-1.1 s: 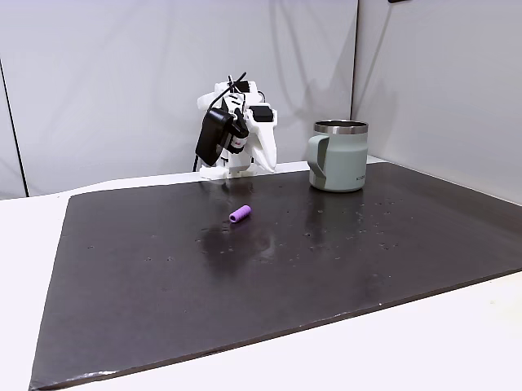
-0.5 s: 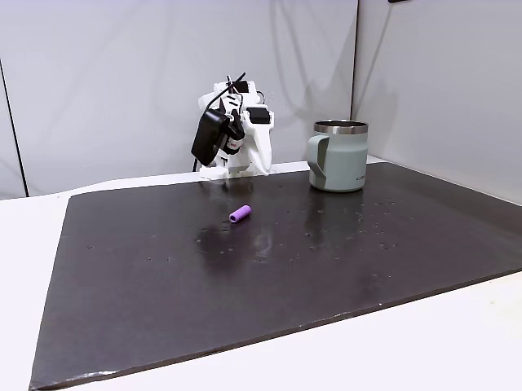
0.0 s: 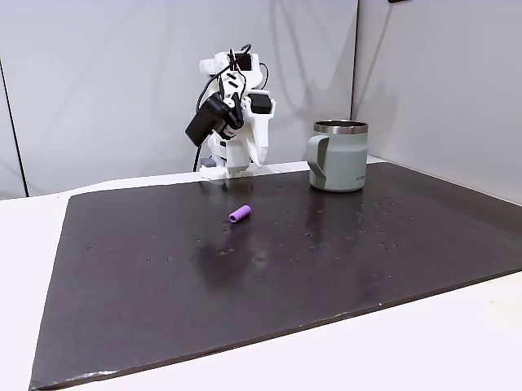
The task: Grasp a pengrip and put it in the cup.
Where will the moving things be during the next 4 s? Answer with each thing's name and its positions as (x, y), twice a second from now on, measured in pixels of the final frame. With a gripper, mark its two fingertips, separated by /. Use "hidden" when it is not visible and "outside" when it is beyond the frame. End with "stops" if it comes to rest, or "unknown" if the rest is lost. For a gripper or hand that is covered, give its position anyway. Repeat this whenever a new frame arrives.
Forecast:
purple pen grip: (240, 214) (240, 214) (240, 214) (240, 214) (240, 214) (235, 209) (285, 142) (329, 101) (352, 99)
white robot gripper: (259, 166)/(262, 165) (251, 180)/(259, 179) (244, 194)/(256, 194) (234, 203)/(252, 203) (228, 214)/(248, 216) (230, 209)/(241, 211) (281, 140)/(289, 141) (325, 101)/(333, 101) (348, 100)/(356, 99)

